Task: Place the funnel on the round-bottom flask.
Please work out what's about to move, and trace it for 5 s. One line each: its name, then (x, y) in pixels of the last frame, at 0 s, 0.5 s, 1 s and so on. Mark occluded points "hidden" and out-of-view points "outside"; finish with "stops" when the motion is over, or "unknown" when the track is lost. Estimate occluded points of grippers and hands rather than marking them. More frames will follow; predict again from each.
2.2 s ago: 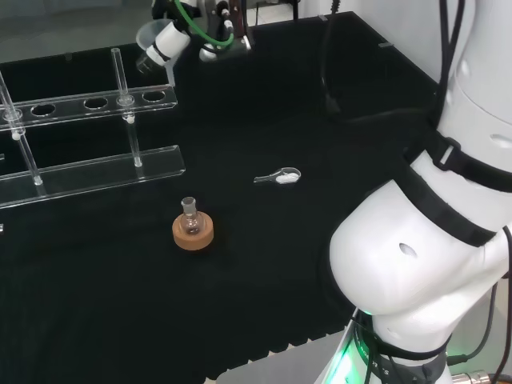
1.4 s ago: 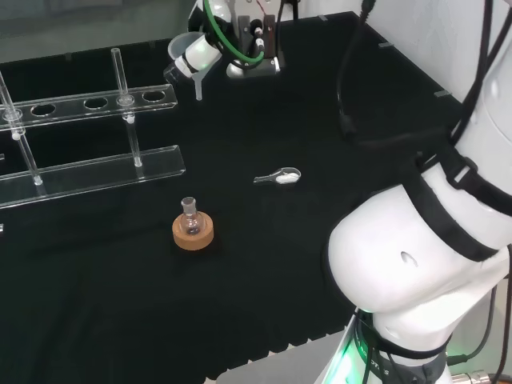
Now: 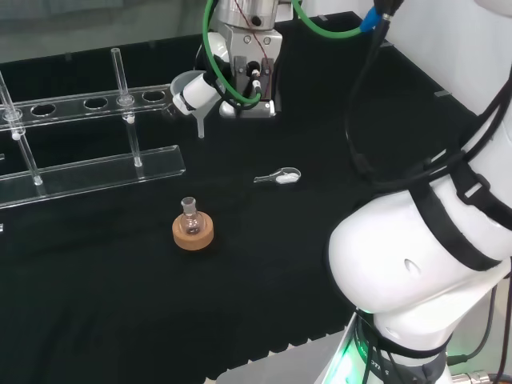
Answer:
translucent plastic funnel: (194, 99) (190, 108) (187, 129) (181, 144) (178, 147) (181, 146) (181, 153) (180, 157) (177, 160) stops
robot's hand: (179, 103) (174, 112) (173, 133) (164, 148) (160, 156) (166, 150) (167, 158) (166, 162) (162, 163) stops

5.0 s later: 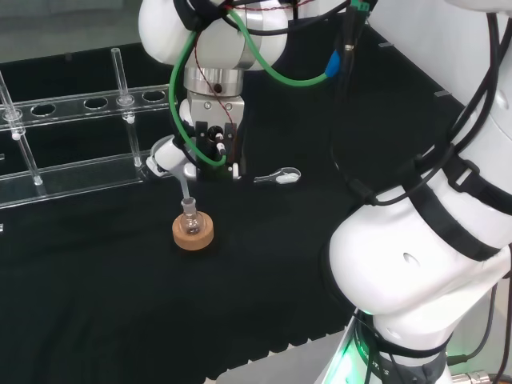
translucent plastic funnel: (175, 162) (174, 167) (177, 170) (180, 173) (183, 175) (190, 178) (186, 183) (183, 189) stops
robot's hand: (159, 165) (158, 171) (161, 167) (163, 170) (168, 179) (174, 181) (171, 189) (168, 193) (163, 196) (164, 195) (168, 198)

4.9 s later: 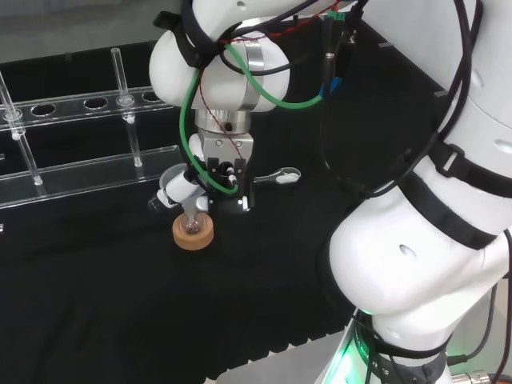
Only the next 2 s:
robot's hand: (168, 198) (168, 196) (174, 203) (176, 194) (173, 179)

